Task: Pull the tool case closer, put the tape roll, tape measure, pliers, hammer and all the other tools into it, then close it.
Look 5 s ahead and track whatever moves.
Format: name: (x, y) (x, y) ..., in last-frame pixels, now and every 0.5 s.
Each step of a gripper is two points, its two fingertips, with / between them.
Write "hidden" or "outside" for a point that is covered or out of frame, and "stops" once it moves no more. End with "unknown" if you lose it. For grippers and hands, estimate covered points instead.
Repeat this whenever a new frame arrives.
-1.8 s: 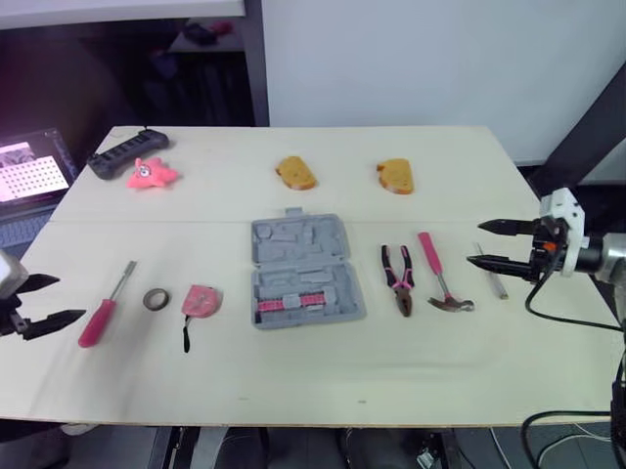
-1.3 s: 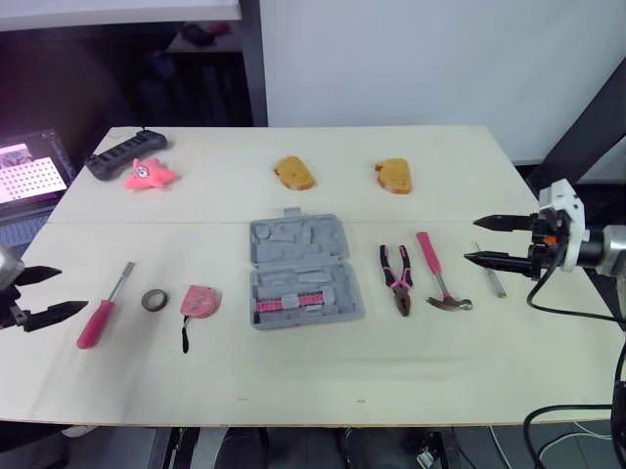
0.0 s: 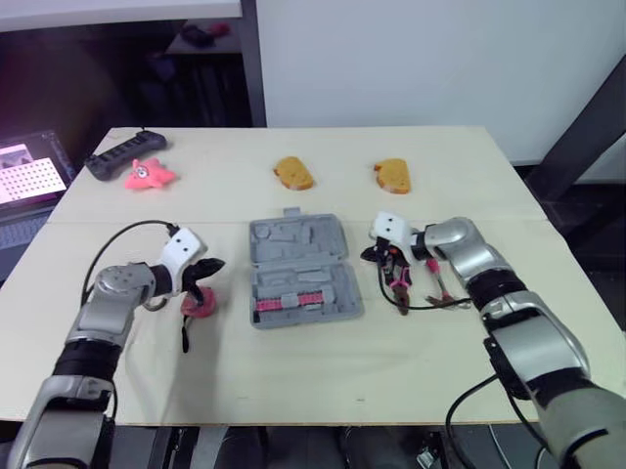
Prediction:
grey plastic tool case: (304, 271) (304, 271) (300, 276) (297, 288) (297, 323) (296, 359) (295, 364) (293, 371) stops
left gripper: (221, 262)/(226, 263) (246, 261)/(249, 262) (247, 268)/(252, 269) (248, 281)/(253, 282) (244, 316)/(249, 317) (241, 350)/(246, 351) (240, 353)/(245, 354) (238, 358)/(243, 359) (235, 360)/(239, 361) (191, 332)/(196, 335) (65, 320)/(99, 335)
right gripper: (364, 253)/(360, 256) (341, 256)/(337, 258) (340, 263)/(336, 265) (339, 275)/(335, 277) (343, 309)/(339, 311) (347, 342)/(342, 344) (346, 350)/(342, 352) (346, 357)/(342, 359) (345, 355)/(342, 357) (381, 327)/(375, 332) (466, 286)/(455, 306)

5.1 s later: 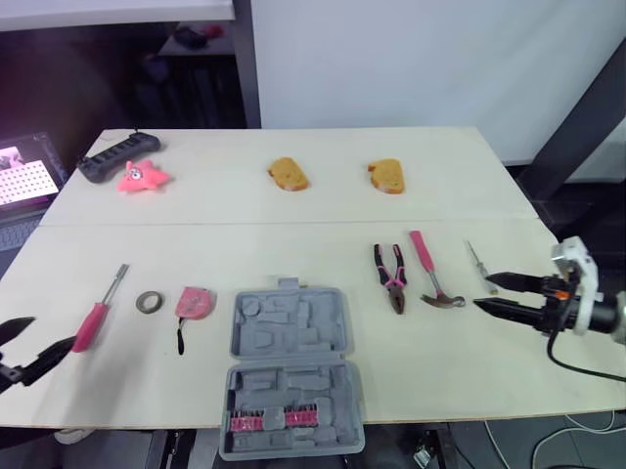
black tape roll: (150, 302) (150, 302) (150, 302) (150, 302) (150, 302) (150, 302) (150, 302) (148, 292) (145, 267) (234, 302) (254, 307)
left gripper: (36, 319)/(77, 336) (35, 313)/(77, 333) (44, 300)/(89, 317) (53, 288)/(101, 300) (87, 283)/(125, 293) (135, 294)/(157, 302) (148, 301)/(170, 306) (153, 287)/(170, 292) (152, 262)/(161, 266) (240, 298)/(246, 309) (260, 303)/(265, 314)
right gripper: (485, 278)/(472, 301) (483, 259)/(471, 281) (427, 256)/(426, 288) (371, 253)/(381, 295) (340, 248)/(353, 297) (344, 241)/(353, 291) (347, 234)/(355, 284) (350, 232)/(356, 280) (353, 230)/(356, 277) (368, 251)/(365, 298) (372, 258)/(367, 306)

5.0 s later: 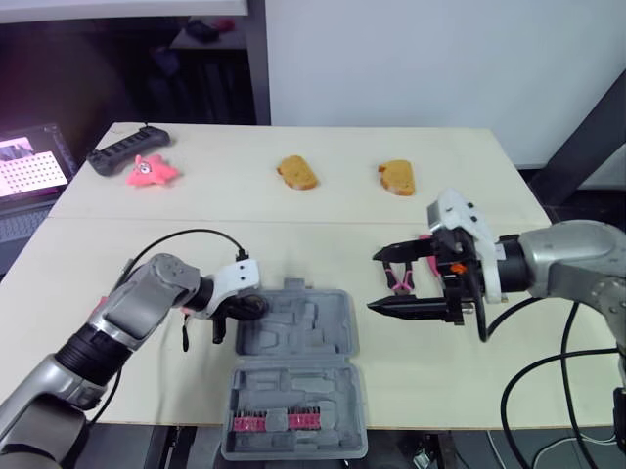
left gripper: (260, 303)/(265, 314) (263, 300)/(268, 312) (258, 273)/(267, 296) (258, 272)/(266, 294) (261, 286)/(266, 301) (250, 291)/(259, 305) (168, 274)/(193, 297) (75, 289)/(115, 306) (55, 312)/(99, 322) (82, 332)/(130, 340) (121, 332)/(168, 335)
right gripper: (372, 258)/(367, 306) (373, 255)/(367, 303) (372, 256)/(366, 304) (372, 257)/(367, 305) (373, 258)/(368, 304) (381, 258)/(375, 301) (420, 266)/(409, 298) (472, 272)/(452, 294) (445, 245)/(432, 273) (382, 236)/(386, 277) (358, 250)/(370, 298)

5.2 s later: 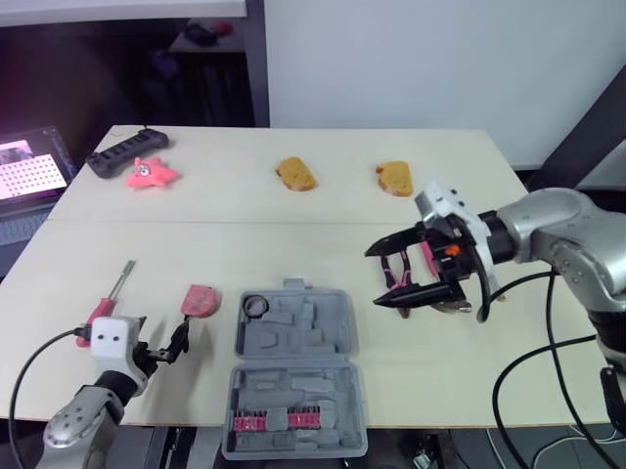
pink tape measure: (199, 302) (199, 302) (207, 303) (207, 350) (202, 373) (203, 372) (203, 372) (203, 372) (203, 372) (203, 372) (201, 360)
left gripper: (147, 317)/(189, 318) (174, 317)/(195, 319) (201, 321)/(205, 321) (199, 374)/(204, 374) (186, 397)/(191, 397) (156, 380)/(185, 403) (172, 364)/(193, 400) (199, 348)/(204, 394) (212, 339)/(209, 389) (212, 346)/(209, 395) (207, 337)/(206, 382)
right gripper: (365, 254)/(373, 302) (368, 251)/(374, 298) (361, 243)/(369, 292) (357, 257)/(370, 308) (352, 263)/(366, 313) (351, 262)/(364, 312) (353, 267)/(366, 318) (356, 273)/(369, 326) stops

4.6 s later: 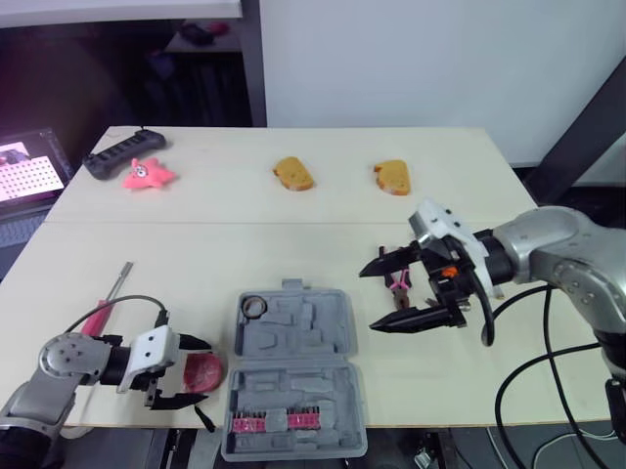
pink tape measure: (203, 372) (200, 357) (213, 333) (290, 279) (316, 299) (316, 302) (353, 339) (385, 369) (389, 368) (389, 368) (388, 361)
left gripper: (212, 348)/(208, 397) (206, 335)/(205, 378) (216, 313)/(217, 353) (293, 258)/(291, 301) (322, 278)/(316, 322) (323, 280)/(317, 324) (283, 297)/(282, 351) (249, 307)/(254, 369) (242, 299)/(250, 357) (240, 307)/(241, 366) (237, 315)/(234, 376)
right gripper: (359, 275)/(369, 326) (361, 273)/(370, 324) (363, 274)/(368, 321) (371, 286)/(357, 317) (328, 303)/(335, 307) (320, 297)/(328, 304) (356, 334)/(364, 340) (390, 361)/(397, 364) (407, 342)/(415, 354) (397, 331)/(401, 381) (382, 334)/(386, 381)

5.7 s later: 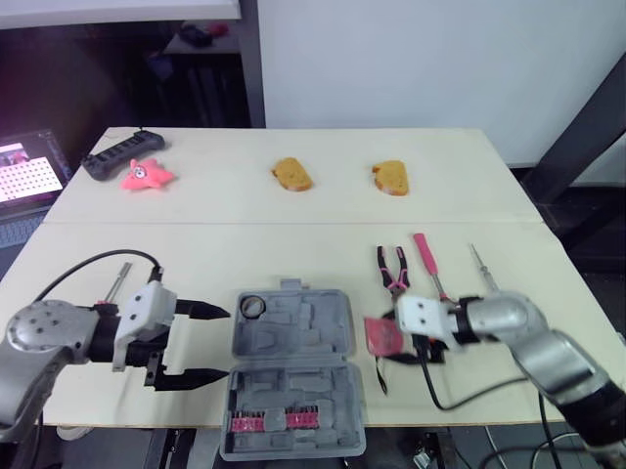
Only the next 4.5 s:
pink tape measure: (383, 336) (333, 306) (332, 305) (327, 306) stops
left gripper: (231, 315)/(230, 373) (207, 328)/(217, 384) (202, 332)/(213, 388) (200, 329)/(213, 384) (201, 326)/(213, 381) (202, 318)/(214, 371) (205, 315)/(217, 367) (205, 316)/(216, 368) (196, 307)/(209, 355) (133, 311)/(160, 343)
right gripper: (380, 318)/(381, 357) (333, 291)/(334, 323) (331, 290)/(331, 321) (326, 290)/(325, 324) (317, 287)/(313, 310) (313, 291)/(315, 313) (322, 290)/(323, 301) (329, 295)/(329, 304) (331, 283)/(329, 305) (407, 284)/(389, 310)

